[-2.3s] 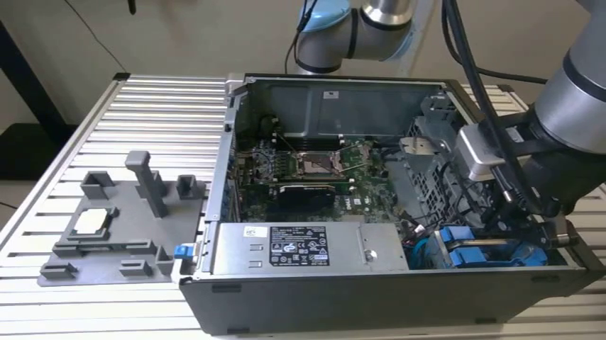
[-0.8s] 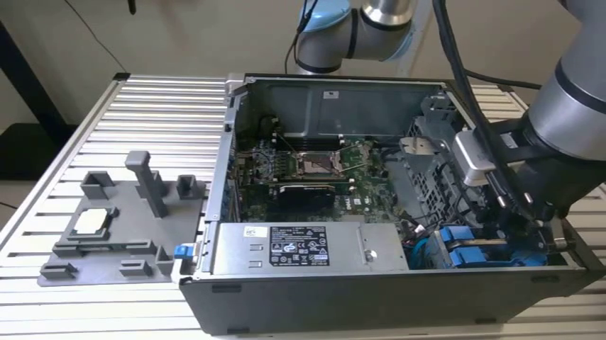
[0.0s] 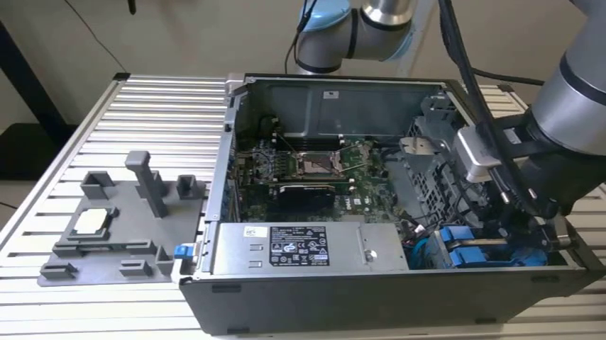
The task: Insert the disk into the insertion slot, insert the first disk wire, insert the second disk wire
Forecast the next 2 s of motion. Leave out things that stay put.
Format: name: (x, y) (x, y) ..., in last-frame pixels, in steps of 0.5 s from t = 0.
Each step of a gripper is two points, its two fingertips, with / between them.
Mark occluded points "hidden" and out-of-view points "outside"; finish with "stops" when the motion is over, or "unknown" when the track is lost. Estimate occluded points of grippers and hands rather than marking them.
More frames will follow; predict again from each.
gripper: (487, 219)/(495, 235) (490, 215)/(498, 231) (496, 208)/(505, 224) (501, 202)/(510, 218) (501, 202)/(510, 218)

